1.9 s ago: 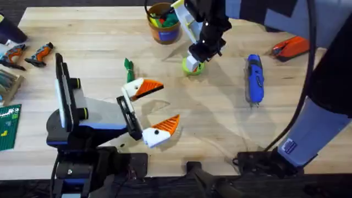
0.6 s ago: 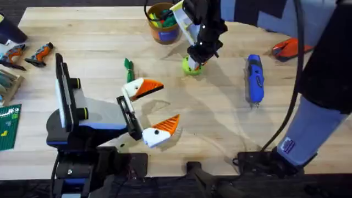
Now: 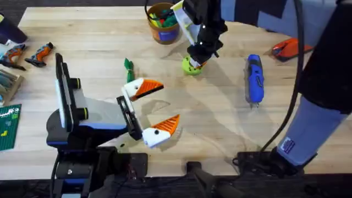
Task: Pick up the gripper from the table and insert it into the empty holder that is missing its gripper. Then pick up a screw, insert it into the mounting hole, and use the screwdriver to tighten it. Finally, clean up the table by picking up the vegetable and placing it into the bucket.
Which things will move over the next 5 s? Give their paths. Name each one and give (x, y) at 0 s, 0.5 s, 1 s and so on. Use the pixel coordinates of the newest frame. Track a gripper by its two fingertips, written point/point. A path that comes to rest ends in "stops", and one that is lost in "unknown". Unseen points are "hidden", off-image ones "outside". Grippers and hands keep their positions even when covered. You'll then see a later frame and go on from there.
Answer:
right gripper: (199, 68)/(201, 66) (201, 53)/(203, 51) (186, 46)/(189, 44) (171, 44)/(174, 42) (156, 60)/(159, 58) (141, 76)/(144, 74) (136, 85)/(138, 83) (136, 87)/(138, 86) stops

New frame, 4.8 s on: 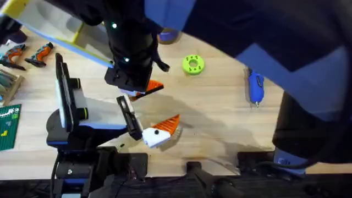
right gripper: (136, 89)/(138, 87) (136, 89)/(138, 88) (136, 90)/(138, 88) (136, 90)/(138, 88) (136, 90)/(138, 88) (135, 94)/(134, 85) (135, 99)/(128, 78) (138, 84)/(132, 61) (150, 60)/(150, 38) (198, 64)/(211, 53) (246, 67)/(273, 68)

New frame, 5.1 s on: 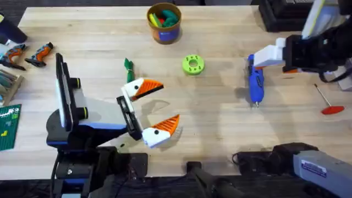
small black screw: (136, 87) (136, 87) (136, 87) (135, 86) (141, 99) stops
left gripper: (163, 86)/(179, 114) (163, 85)/(179, 114) (163, 85)/(179, 113) (162, 85)/(179, 113) (168, 96)/(171, 99) stops
right gripper: (255, 68)/(285, 71) (258, 66)/(290, 71) (261, 63)/(296, 70) (264, 61)/(301, 69) (264, 61)/(301, 69) (258, 63)/(292, 70) (248, 67)/(279, 72) (243, 69)/(273, 74) (238, 71)/(267, 76) (239, 72)/(263, 76) (245, 72)/(261, 75)

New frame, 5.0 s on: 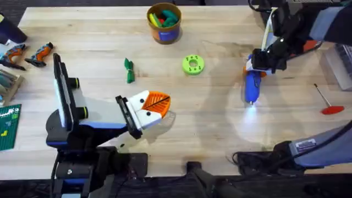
blue electric screwdriver: (253, 79) (257, 71) (244, 23) (209, 4) (181, 5) (161, 12) (149, 25) (140, 34) (134, 41) (129, 47) (125, 51)
right gripper: (245, 72)/(261, 75) (248, 63)/(265, 67) (251, 23)/(268, 26) outside outside outside outside (127, 15)/(136, 5) (124, 33)/(131, 17) (121, 51)/(126, 29) (119, 62)/(123, 36)

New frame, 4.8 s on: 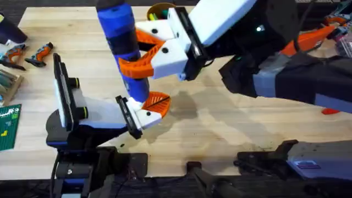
blue electric screwdriver: (125, 51) (125, 51) (125, 51) (125, 52) (125, 52) (125, 51) (129, 44) (153, 17) (200, 10) (231, 25) (233, 40)
right gripper: (119, 62)/(123, 36) (119, 62)/(122, 36) (119, 63)/(122, 36) (119, 63)/(122, 37) (119, 63)/(122, 37) (119, 63)/(122, 37) (120, 50)/(125, 29) (124, 2)/(134, 0) outside (218, 32)/(227, 11) (222, 50)/(229, 25)

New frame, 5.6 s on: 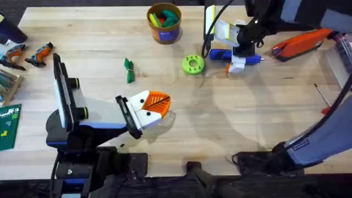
small black screw: (142, 101) (134, 87) (113, 75) hidden hidden hidden hidden hidden hidden hidden hidden
green toy vegetable: (129, 71) (129, 71) (129, 71) (129, 71) (129, 71) (129, 71) (129, 71) (129, 71) (129, 71) (129, 53) (130, 25)
left gripper: (169, 97)/(170, 98) (161, 84)/(176, 106) (140, 68)/(166, 86) (129, 63)/(155, 72) (121, 62)/(146, 61) (111, 64)/(138, 60) (109, 67)/(137, 63) (119, 71)/(140, 68) (125, 71)/(135, 71) (127, 51)/(133, 52) (128, 21)/(134, 23)
right gripper: (227, 72)/(232, 42) (216, 45)/(231, 15) (228, 26)/(240, 13) (234, 45)/(244, 38) (236, 72)/(245, 69) (237, 77)/(246, 75) stops

